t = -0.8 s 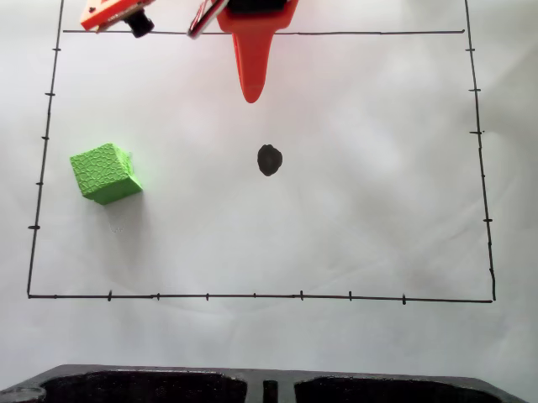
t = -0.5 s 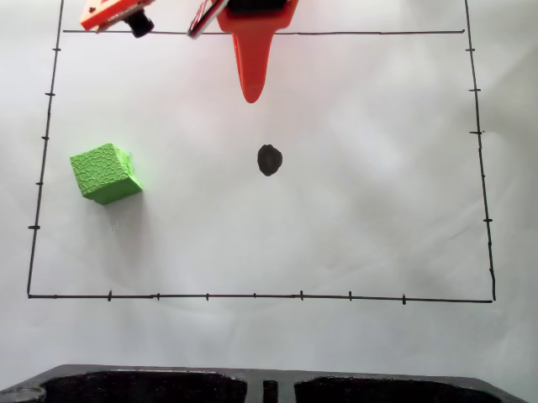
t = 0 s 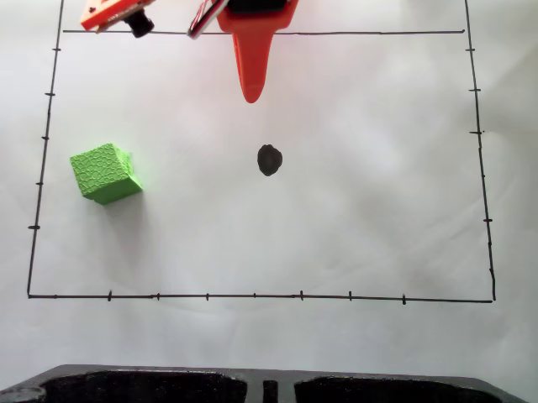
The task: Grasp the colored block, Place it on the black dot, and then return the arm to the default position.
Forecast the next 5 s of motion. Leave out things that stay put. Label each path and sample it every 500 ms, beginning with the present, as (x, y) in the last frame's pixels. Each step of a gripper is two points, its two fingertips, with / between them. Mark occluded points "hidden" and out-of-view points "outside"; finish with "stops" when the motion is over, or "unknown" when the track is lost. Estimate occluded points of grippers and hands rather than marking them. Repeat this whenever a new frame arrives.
orange robot gripper: (251, 102)/(251, 96) (239, 88)/(240, 82) (227, 74)/(229, 68) (192, 69)/(194, 61) (123, 75)/(125, 66) (67, 106)/(73, 89) (73, 166)/(78, 119) (86, 190)/(85, 132) (97, 206)/(89, 140) (108, 221)/(92, 148) (107, 212)/(92, 150)

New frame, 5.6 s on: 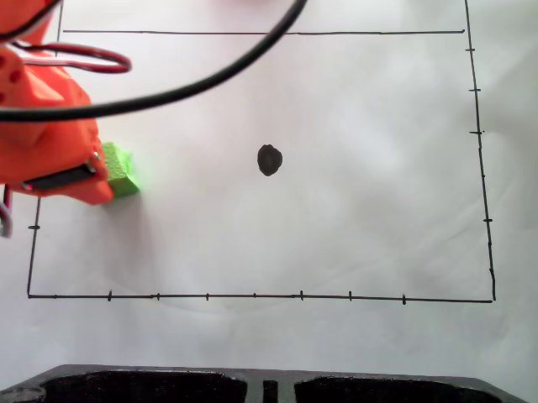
green textured cube: (104, 170) (139, 146) (196, 136) (248, 143) hidden hidden hidden (266, 160) stops
orange robot gripper: (104, 201)/(92, 153) (135, 176)/(131, 127) (189, 166)/(189, 117) (248, 178)/(245, 130) (262, 188)/(256, 141) (256, 142)/(252, 106) (246, 83)/(244, 61) (235, 24)/(236, 16) (237, 35)/(239, 30) (243, 65)/(244, 59) (249, 94)/(249, 88)

